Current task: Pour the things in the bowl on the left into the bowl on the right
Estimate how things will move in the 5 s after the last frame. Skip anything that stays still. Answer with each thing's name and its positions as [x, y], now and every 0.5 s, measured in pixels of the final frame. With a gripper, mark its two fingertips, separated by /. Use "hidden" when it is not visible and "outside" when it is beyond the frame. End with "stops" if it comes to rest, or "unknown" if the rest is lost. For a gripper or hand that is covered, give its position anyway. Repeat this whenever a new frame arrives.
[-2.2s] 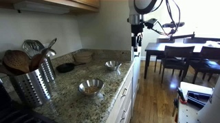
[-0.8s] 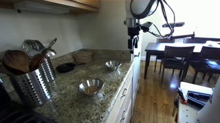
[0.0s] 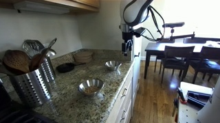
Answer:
gripper: [130, 51]/[126, 55] [126, 52]/[122, 56] [123, 54]/[118, 59] [118, 53]/[115, 58] [117, 51]/[115, 55] [115, 53]/[113, 58] [109, 56]/[107, 61] [105, 59]/[101, 64] [104, 59]/[100, 65] [105, 61]/[102, 66] [103, 63]/[100, 69]

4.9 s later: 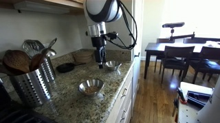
gripper: [104, 62]/[101, 68] [98, 68]/[95, 74] [95, 75]/[92, 82] [90, 79]/[86, 86] [88, 83]/[85, 91] [87, 85]/[83, 94] [86, 86]/[81, 95] [86, 86]/[81, 95] [87, 87]/[80, 95] [86, 91]/[79, 100] [86, 96]/[81, 102]

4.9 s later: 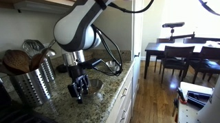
steel bowl with cereal: [90, 88] [89, 89] [86, 90] [84, 91] [85, 91] [87, 91] [87, 91] [84, 92] [81, 92] [80, 92] [79, 92]
gripper: [86, 95]/[81, 102] [85, 98]/[82, 101] [80, 94]/[79, 96] [78, 95]/[77, 96] [79, 95]/[78, 96] [83, 100]/[80, 104] [84, 98]/[76, 108] [83, 97]/[73, 108] [79, 101]/[74, 106] [74, 100]/[72, 102] [74, 100]/[72, 102]

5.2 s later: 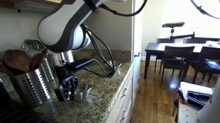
steel bowl with cereal: [79, 92] [84, 90] [87, 90] [89, 90] [90, 90] [90, 90] [89, 90] [89, 91] [89, 91] [89, 91] [90, 89]
gripper: [74, 99]/[72, 101] [79, 97]/[78, 99] [83, 96]/[81, 98] [85, 93]/[83, 94] [86, 91]/[84, 93] [86, 92]/[83, 95] [88, 88]/[80, 97] [87, 88]/[76, 100] [88, 89]/[77, 101] [89, 89]/[79, 100] [88, 93]/[83, 100]

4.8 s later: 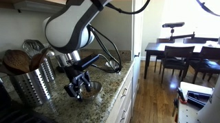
steel bowl with cereal: [89, 90] [91, 88] [91, 88] [91, 88] [92, 87] [94, 86] [98, 82] [101, 78] [105, 72] [108, 67] [109, 64]
gripper: [89, 91]/[81, 100] [88, 96]/[85, 100] [84, 94]/[84, 95] [85, 94]/[84, 95] [86, 93]/[85, 94] [89, 89]/[88, 90] [93, 85]/[92, 86] [97, 81]/[96, 82] [100, 74]/[99, 75] [102, 68]/[101, 69] [105, 65]/[105, 65]

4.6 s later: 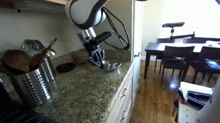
steel bowl with cereal: [108, 66] [109, 63] [110, 61] [107, 62] [104, 62] [108, 63] [111, 62] [109, 61] [108, 59] stops
gripper: [103, 67]/[102, 68] [106, 64]/[106, 64] [105, 61]/[105, 61] [99, 61]/[99, 61] [100, 61]/[99, 62] [103, 61]/[103, 62] [106, 60]/[105, 60] [105, 58]/[105, 59] stops

